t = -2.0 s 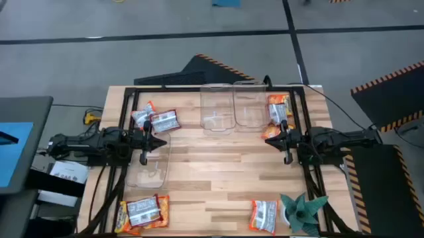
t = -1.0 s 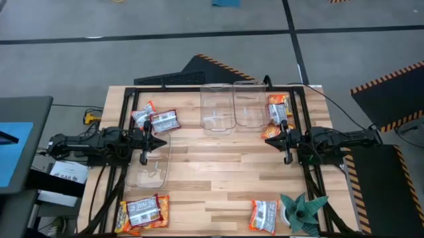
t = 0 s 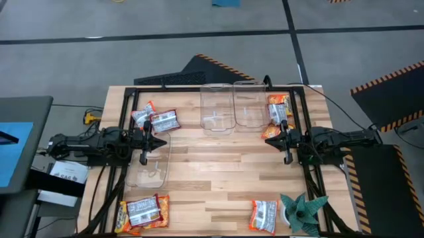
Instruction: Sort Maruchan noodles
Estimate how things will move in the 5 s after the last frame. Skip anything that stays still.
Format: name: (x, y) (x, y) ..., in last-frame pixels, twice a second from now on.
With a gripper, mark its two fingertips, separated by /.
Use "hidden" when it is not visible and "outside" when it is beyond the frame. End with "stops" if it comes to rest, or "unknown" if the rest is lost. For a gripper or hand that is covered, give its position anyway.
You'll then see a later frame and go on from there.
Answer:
robot's right gripper: (265, 142)/(265, 140) (265, 142)/(265, 140) (265, 142)/(265, 141) (265, 142)/(265, 141) (265, 142)/(265, 140) (265, 142)/(265, 141) (265, 142)/(265, 140) (268, 139)/(267, 138) (275, 110)/(275, 107) (284, 109)/(293, 106) (279, 109)/(288, 106)

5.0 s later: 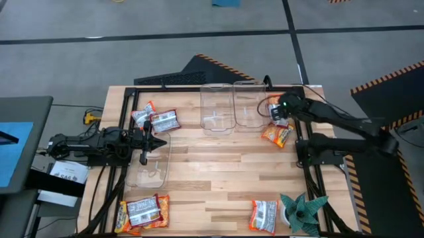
dark red noodle packet: (279, 116) (278, 116) (278, 116) (280, 115) (278, 101) (267, 95) (251, 107) (251, 114) stops
robot's left gripper: (167, 143)/(167, 143) (167, 143)/(167, 143) (167, 143)/(167, 143) (167, 143)/(167, 143) (167, 143)/(167, 143) (167, 143)/(167, 143) (167, 143)/(167, 143) (167, 143)/(167, 143) (167, 143)/(167, 143) (164, 137)/(164, 137) (167, 114)/(169, 118)
robot's right gripper: (279, 109)/(288, 106) (274, 113)/(281, 110) (276, 115)/(281, 112) (280, 113)/(280, 113) (281, 99)/(281, 99) (267, 94)/(267, 94) (251, 106)/(252, 105) (250, 106)/(255, 101) (246, 124)/(250, 116) (244, 124)/(247, 115) (242, 125)/(244, 115)

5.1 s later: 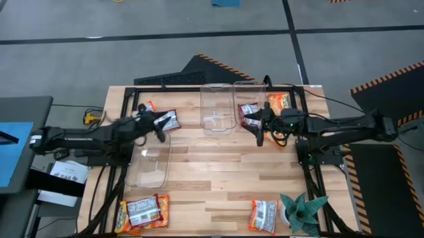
dark red noodle packet: (165, 122) (165, 122) (166, 121) (168, 117) (172, 108) (193, 99) (230, 99) (237, 103) (243, 107) (248, 110) (248, 110)
robot's left gripper: (168, 112)/(172, 116) (169, 110)/(174, 114) (169, 116)/(174, 120) (170, 117)/(170, 117) (172, 100)/(172, 100) (197, 95)/(197, 95) (235, 94)/(235, 94) (252, 95)/(253, 96) (240, 82)/(242, 90) (207, 101)/(208, 109) (185, 142)/(181, 151)

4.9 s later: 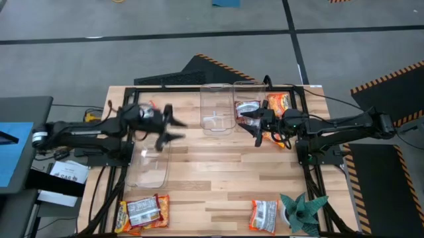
dark red noodle packet: (144, 212) (144, 212) (144, 212) (144, 212) (144, 212) (145, 211) (152, 210) (170, 212) (194, 215) (199, 216) (199, 216)
robot's left gripper: (187, 129)/(185, 138) (168, 191)/(162, 201) (161, 206)/(159, 216) (149, 207)/(151, 217) (151, 208)/(153, 217) (149, 206)/(151, 214) (151, 212)/(151, 212) (165, 192)/(165, 192) (180, 181)/(180, 181) (188, 169)/(188, 169) (189, 151)/(189, 151)
robot's right gripper: (238, 124)/(240, 114) (238, 125)/(240, 115) (238, 123)/(241, 113) (239, 115)/(243, 105) (241, 107)/(245, 97) (240, 107)/(245, 98) (240, 109)/(244, 99) (240, 109)/(244, 99) (238, 123)/(239, 113) (238, 151)/(235, 141) (221, 190)/(220, 187)

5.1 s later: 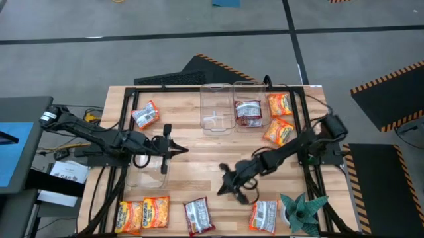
dark red noodle packet: (199, 216) (199, 216) (202, 209) (216, 174) (230, 165) (230, 166) (230, 165) (231, 165) (235, 155) (246, 119) (248, 98)
robot's right gripper: (218, 196)/(217, 196) (200, 215)/(200, 215) (200, 213)/(200, 213) (221, 173)/(221, 173) (230, 166)/(230, 164) (231, 170)/(230, 163) (235, 172)/(228, 163) (234, 164)/(233, 162) (237, 160)/(237, 160) (247, 117)/(247, 117) (253, 89)/(253, 89)

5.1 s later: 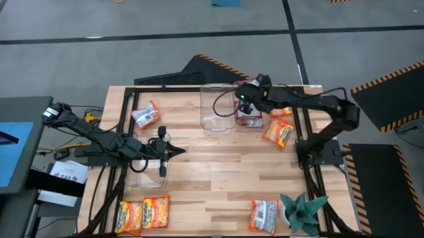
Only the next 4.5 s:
orange and yellow noodle packet: (278, 132) (278, 132) (278, 132) (278, 132) (278, 132) (278, 133) (278, 134) (276, 136) (267, 144) (244, 161)
robot's right gripper: (250, 89)/(250, 89) (248, 92)/(250, 88) (257, 111)/(263, 102) (277, 135)/(282, 128) (278, 142)/(282, 136) (274, 140)/(279, 135) (278, 136)/(278, 136) (281, 132)/(281, 132) (275, 147)/(275, 147) (248, 165)/(248, 165)

